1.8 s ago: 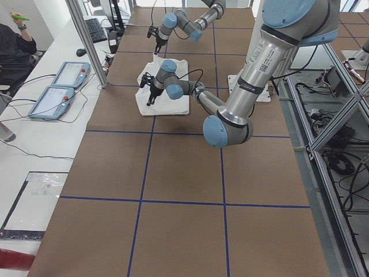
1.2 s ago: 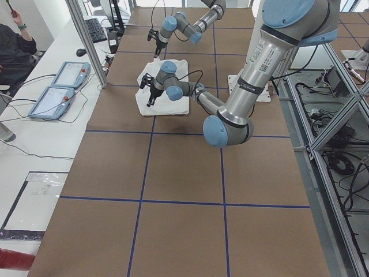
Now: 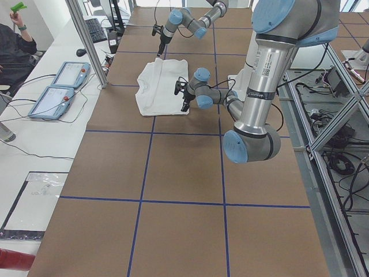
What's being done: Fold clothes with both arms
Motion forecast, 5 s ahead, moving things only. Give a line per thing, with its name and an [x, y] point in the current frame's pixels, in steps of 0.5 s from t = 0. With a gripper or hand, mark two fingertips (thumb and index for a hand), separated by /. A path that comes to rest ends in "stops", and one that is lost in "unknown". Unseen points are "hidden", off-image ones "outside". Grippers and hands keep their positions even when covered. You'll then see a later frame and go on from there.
white shirt: [163, 88] [163, 88] [163, 88] [161, 92] [158, 98] [154, 103] [149, 107] [146, 109] stops
green-handled reacher stick: [17, 8] [16, 8] [16, 14] [17, 16] [17, 18] stops
robot's left gripper: [182, 111]/[183, 99] [186, 114]/[187, 103] [186, 114]/[187, 105] [186, 110]/[186, 109] [169, 119]/[169, 118] [130, 130]/[130, 130] [112, 126]/[112, 125] [114, 127]/[120, 120] [115, 127]/[123, 117] stops
robot's right gripper: [158, 56]/[160, 48] [158, 56]/[160, 48] [158, 56]/[160, 48] [158, 56]/[160, 48] [159, 57]/[161, 49] [159, 58]/[161, 50] [159, 59]/[161, 52] [154, 68]/[157, 60] [147, 82]/[150, 76] [145, 87]/[149, 82] [147, 89]/[150, 84]

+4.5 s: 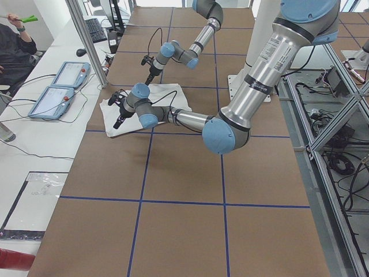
white shirt: [146, 109] [146, 108] [147, 108] [147, 107] [156, 95] [160, 90] stops
green-handled reacher stick: [18, 19] [18, 19] [18, 19] [18, 19] [17, 19] [16, 18] [15, 14] [13, 7] [15, 9] [18, 16] [24, 22]
person's raised hand (right in image): [10, 18]/[14, 17] [10, 18]/[14, 17] [10, 18]/[14, 17] [10, 18]/[14, 17] [10, 18]/[14, 17] [10, 18]/[13, 16] [11, 17]/[13, 15] [11, 16]/[14, 14] [12, 14]/[14, 12] [13, 12]/[16, 9] [15, 10]/[18, 8]
robot's right gripper: [145, 87]/[149, 82] [147, 89]/[150, 84] [148, 88]/[149, 86] [151, 83]/[151, 83] [166, 73]/[166, 72] [174, 67]/[174, 66] [172, 69]/[174, 62] [169, 76]/[172, 67] [171, 83]/[173, 73] stops

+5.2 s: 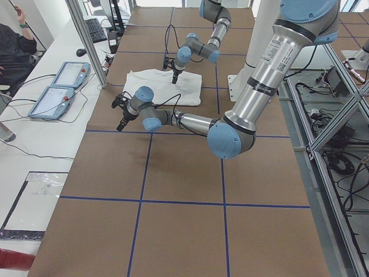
robot's left gripper: [119, 129]/[126, 119] [119, 129]/[126, 119] [119, 129]/[126, 119] [119, 128]/[127, 117] [134, 119]/[140, 107] [166, 106]/[170, 93] [191, 103]/[191, 90] [194, 104]/[193, 92] [195, 105]/[193, 93] [197, 106]/[197, 94] [197, 105]/[196, 94]
robot's right gripper: [173, 82]/[175, 72] [174, 79]/[176, 67] [179, 66]/[179, 55] [180, 62]/[180, 51] [183, 57]/[183, 48] [187, 55]/[187, 51] [191, 56]/[193, 53] stops

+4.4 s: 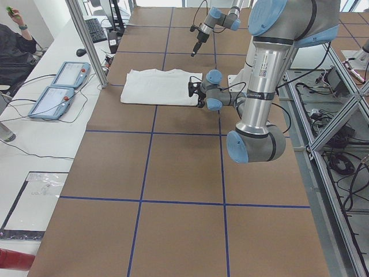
robot's left gripper: [197, 105]/[196, 94] [197, 105]/[197, 94] [197, 105]/[196, 94] [197, 106]/[196, 95] [197, 106]/[196, 96] [196, 102]/[196, 100] [196, 100]/[196, 100] stops
robot's right gripper: [192, 57]/[194, 54] [192, 57]/[194, 55] [192, 57]/[194, 55] [192, 57]/[194, 55] [193, 58]/[195, 55] [193, 58]/[195, 56] [192, 59]/[195, 57] [193, 71]/[199, 68] [195, 75]/[202, 73] [197, 77]/[204, 75] [196, 79]/[204, 77]

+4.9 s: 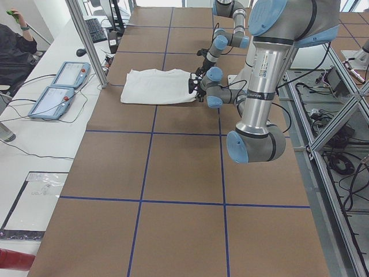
white shirt: [162, 87] [162, 87] [162, 87] [162, 87] [170, 86] [178, 85] [181, 85] [177, 86] [174, 88] [171, 89] [171, 89]
robot's left gripper: [196, 98]/[196, 97] [196, 97]/[196, 97] [196, 97]/[196, 97] [196, 96]/[196, 96] [199, 89]/[199, 89] [210, 72]/[210, 71] [210, 70]/[210, 70] [189, 74]/[189, 73] [168, 86]/[169, 86] [158, 100]/[158, 99] [157, 98]/[157, 97]
robot's right gripper: [196, 79]/[204, 77] [196, 79]/[202, 78] [197, 79]/[200, 79] [198, 78]/[198, 78] [200, 73]/[200, 73] [210, 56]/[210, 56] [204, 54]/[204, 54] [187, 53]/[187, 53] [170, 63]/[170, 62] [164, 72]/[164, 72] [163, 74]/[163, 74]

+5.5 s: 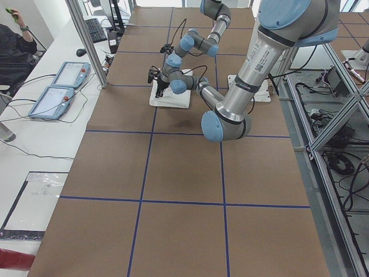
robot's left gripper: [157, 97]/[157, 95] [153, 101]/[156, 92] [153, 103]/[157, 92] [153, 103]/[157, 92] [154, 103]/[158, 92] [163, 105]/[166, 94] [160, 107]/[162, 97] [143, 112]/[144, 103] [133, 113]/[135, 103] [136, 108]/[138, 97] [140, 106]/[145, 96]
robot's right gripper: [162, 74]/[164, 73] [163, 78]/[169, 72] [164, 82]/[170, 74] [156, 78]/[161, 70] [147, 70]/[152, 60] [146, 67]/[150, 58] [146, 66]/[151, 58] [147, 66]/[152, 58] [147, 66]/[152, 57] [149, 66]/[153, 57] [154, 54]/[156, 46]

